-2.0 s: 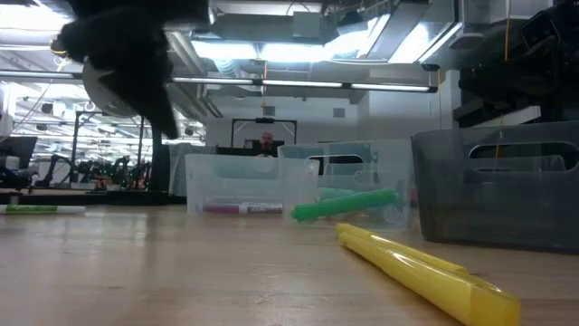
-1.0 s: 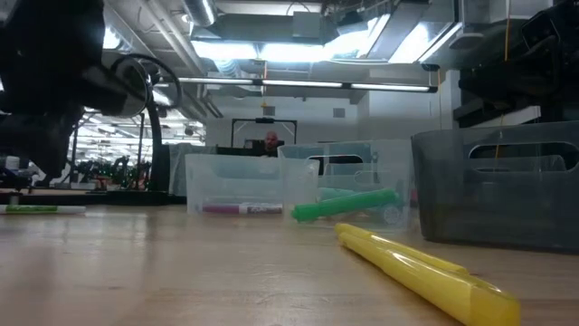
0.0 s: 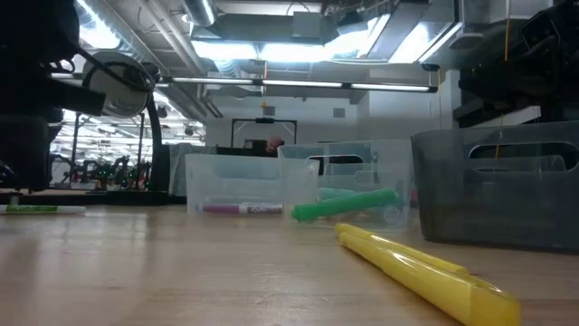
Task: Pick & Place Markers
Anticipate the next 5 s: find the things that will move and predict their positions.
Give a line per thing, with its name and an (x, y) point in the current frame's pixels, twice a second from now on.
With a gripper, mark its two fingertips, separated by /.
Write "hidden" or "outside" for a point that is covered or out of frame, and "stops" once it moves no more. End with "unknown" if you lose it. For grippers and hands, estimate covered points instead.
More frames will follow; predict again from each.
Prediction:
green and white marker: (38, 209) (38, 209) (38, 209) (38, 209) (39, 209) (116, 190) (174, 132) (209, 87) (221, 76) (231, 75) (237, 59)
robot's left gripper: (43, 184)/(41, 189) (44, 186)/(41, 195) (37, 202)/(31, 210) (27, 212)/(23, 218) (27, 216)/(27, 217) (128, 195)/(128, 195) (203, 124)/(204, 123) (217, 81)/(218, 79) (232, 63)/(233, 61) (238, 69)/(239, 68) (243, 54)/(244, 53)

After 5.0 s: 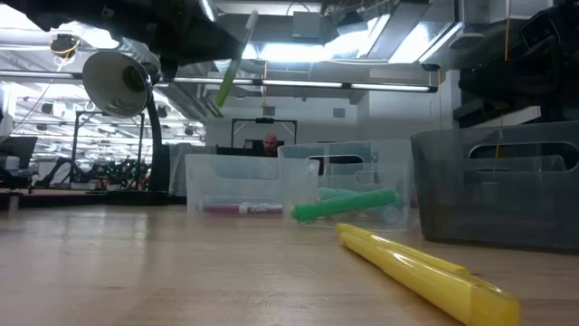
green and white marker: (237, 59) (246, 45) (282, 72) (278, 97) (271, 108) (271, 113) (269, 133) (246, 204) stops
robot's left gripper: (243, 54)/(244, 53) (251, 39)/(252, 37) (294, 71)/(296, 70) (286, 87)/(288, 87) (277, 105)/(278, 105) (277, 109)/(278, 109) (273, 131)/(275, 131) (269, 132)/(276, 132) (268, 145)/(274, 143) (287, 75)/(284, 67) (199, 65)/(184, 52)

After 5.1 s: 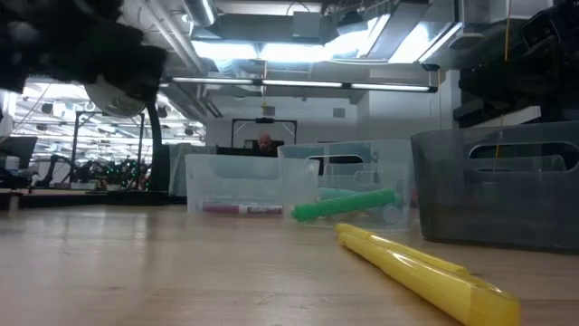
dark gray plastic bin: (514, 187) (514, 187) (514, 187) (514, 187) (514, 187) (514, 187) (514, 187) (493, 185) (493, 185) (494, 185) (497, 189)
clear plastic bin: (346, 184) (346, 184) (346, 184) (346, 184) (346, 184) (346, 184) (346, 184) (331, 185) stops
green highlighter: (346, 205) (346, 205) (346, 205) (346, 205) (346, 205) (346, 205) (346, 205) (335, 205) stops
robot's left gripper: (174, 54)/(155, 39) (137, 29)/(113, 13) (124, 42)/(103, 28) (105, 48)/(82, 35) (100, 46)/(76, 31) stops
robot's right gripper: (478, 77)/(465, 85) (476, 59)/(465, 76) outside/(488, 5) outside outside (414, 156)/(408, 174) (369, 158)/(377, 178) outside/(286, 58) outside (575, 43)/(485, 152) (508, 256)/(486, 259)

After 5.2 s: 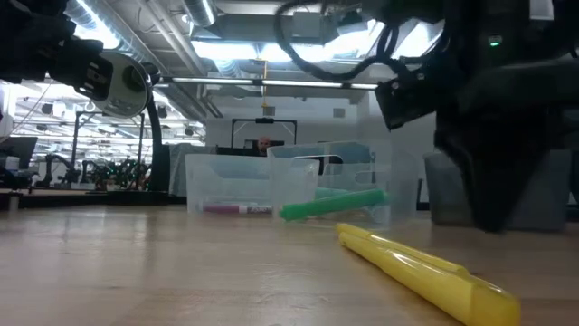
yellow highlighter: (398, 253) (398, 253) (398, 253) (398, 253) (427, 252) (439, 252) (440, 252) (438, 250) (432, 246) (438, 242) (467, 243)
yellow highlighter: (436, 282) (436, 282) (436, 282) (436, 282) (445, 283) (466, 283) (471, 283) (471, 283) (469, 280) (465, 278) (463, 277)
robot's right gripper: (483, 236)/(474, 232) (373, 119)/(378, 141) (343, 130)/(350, 149) (325, 142)/(333, 157) (351, 218)/(356, 224) (383, 231)/(383, 235) (377, 190)/(379, 194) (372, 203)/(376, 204) (388, 252)/(390, 245) (435, 268)/(434, 266) (467, 276)/(466, 274)

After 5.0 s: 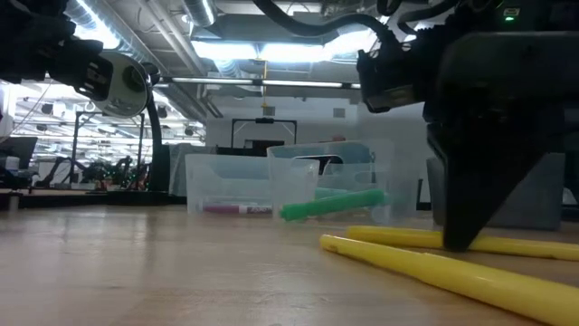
yellow highlighter: (467, 243) (511, 239) (531, 207) (545, 168) (527, 137) (499, 108) (479, 88) (486, 105) (494, 122) (492, 155) (483, 199)
robot's right gripper: (467, 276)/(466, 274) (506, 266)/(504, 264) (527, 193)/(523, 191) (562, 176)/(558, 173) (510, 95)/(509, 94) (467, 65)/(468, 65) (479, 93)/(481, 92) (502, 121)/(507, 121) (488, 134)/(494, 134) (482, 134)/(497, 134) (478, 134)/(496, 134)

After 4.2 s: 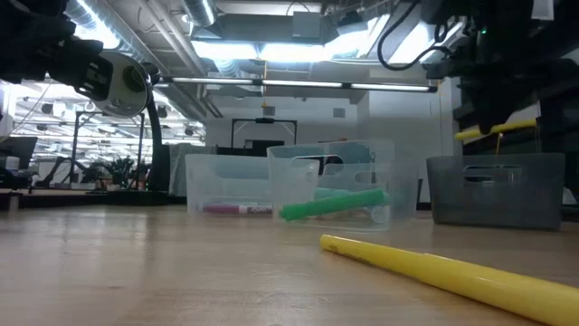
yellow highlighter: (497, 129) (488, 173) (479, 216) (479, 216) (479, 216) (479, 216) (479, 216) (479, 216) (479, 216) (479, 216) hidden
yellow highlighter: (463, 277) (463, 277) (463, 277) (463, 277) (463, 277) (463, 277) (463, 277) (463, 277) (463, 277) (463, 277) (439, 263)
robot's right gripper: (486, 134)/(493, 134) (480, 134)/(499, 134) (474, 134)/(491, 134) (424, 118)/(436, 125) (404, 88)/(414, 101) (402, 107)/(409, 123) (406, 82)/(406, 116) (387, 65)/(380, 102) (392, 169)/(385, 180) (376, 188)/(377, 198) (390, 305)/(389, 280)

